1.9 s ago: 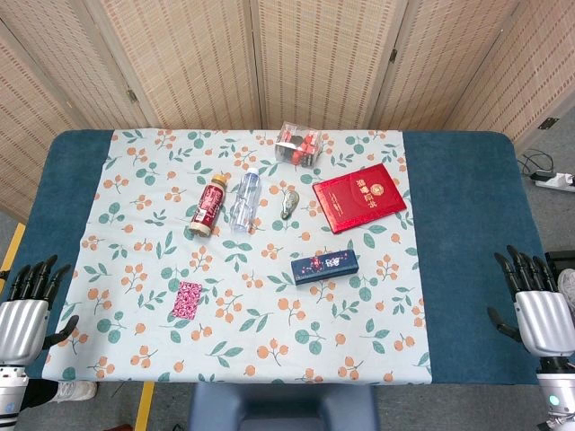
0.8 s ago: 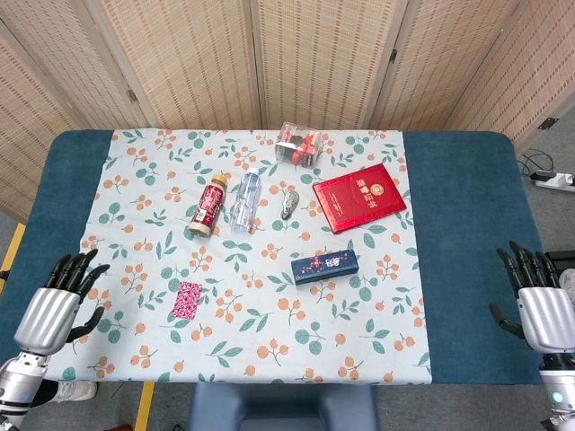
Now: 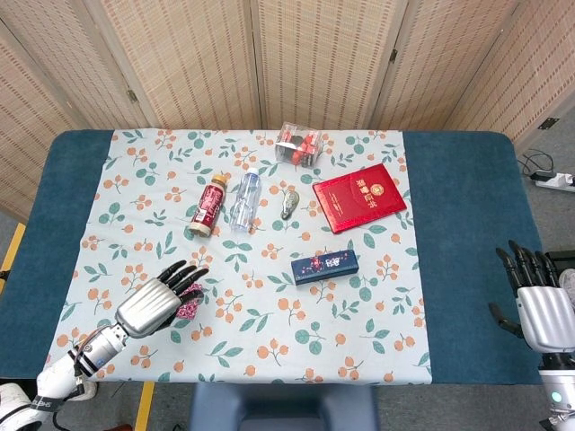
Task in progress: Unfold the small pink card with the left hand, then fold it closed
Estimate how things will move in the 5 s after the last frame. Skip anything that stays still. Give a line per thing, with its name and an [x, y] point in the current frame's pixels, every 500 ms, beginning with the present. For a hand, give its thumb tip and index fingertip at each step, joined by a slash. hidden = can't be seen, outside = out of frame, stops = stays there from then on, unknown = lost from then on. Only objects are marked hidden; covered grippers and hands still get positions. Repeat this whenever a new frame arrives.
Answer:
pink patterned card: [187, 300] [187, 300] [187, 300] [187, 300] [184, 299] [170, 298] [149, 297] [141, 297] stops
pink patterned card: hidden hidden hidden hidden [183, 299] [175, 298] [166, 297] [164, 297] [164, 297] [157, 297] [157, 297]
left hand: [174, 312]/[201, 292] [191, 315]/[214, 299] [187, 314]/[208, 299] [184, 314]/[202, 298] [179, 314]/[197, 298] [163, 312]/[180, 295] [140, 310]/[157, 292] [147, 313]/[165, 295] [155, 312]/[172, 295] [149, 313]/[167, 294] [128, 314]/[145, 293]

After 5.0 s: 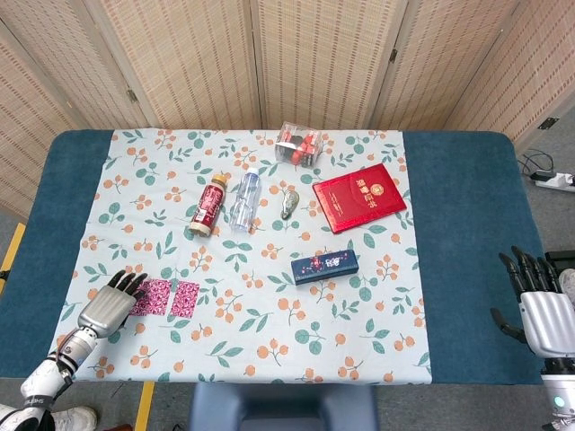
pink patterned card: [138, 298] [138, 298] [138, 298] [137, 297] [127, 298] hidden [126, 298] stops
pink patterned card: [185, 300] [185, 300] [185, 300] [185, 300] [185, 300] [185, 300] [185, 300] [185, 300] [185, 300] [185, 299] [173, 295]
left hand: [128, 314]/[145, 293] [109, 314]/[125, 293] [119, 317]/[134, 296] [121, 316]/[137, 296] [117, 316]/[133, 292] [147, 313]/[165, 279] [166, 321]/[187, 279] [174, 321]/[194, 280] [176, 319]/[195, 281] [178, 317]/[195, 280] [166, 313]/[181, 275]
right hand: [492, 309]/[500, 254] [492, 309]/[500, 253] [493, 310]/[501, 255] [496, 312]/[505, 257] [496, 311]/[505, 256] [500, 310]/[509, 255] [502, 309]/[512, 254] [503, 309]/[513, 254] [505, 310]/[515, 256] stops

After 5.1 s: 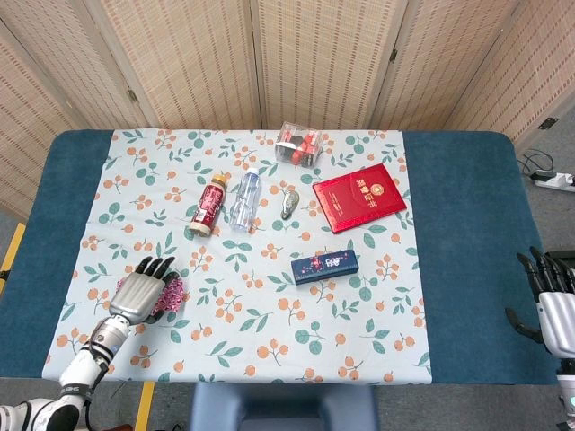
pink patterned card: [157, 297] [157, 297] [157, 297] [157, 297] [157, 297] [157, 297] [157, 297] [157, 297] [158, 298] [157, 299] [134, 298]
pink patterned card: [170, 295] [131, 296] [123, 298] [123, 298] [125, 298] [125, 298] [125, 298] hidden hidden [125, 298] [125, 298]
left hand: [163, 312]/[177, 274] [127, 315]/[140, 276] [118, 317]/[128, 278] [118, 317]/[128, 278] [120, 316]/[131, 277] [125, 317]/[137, 277] [137, 319]/[151, 275] [148, 318]/[163, 277] [150, 316]/[165, 278] [148, 317]/[162, 280] [126, 317]/[137, 278]

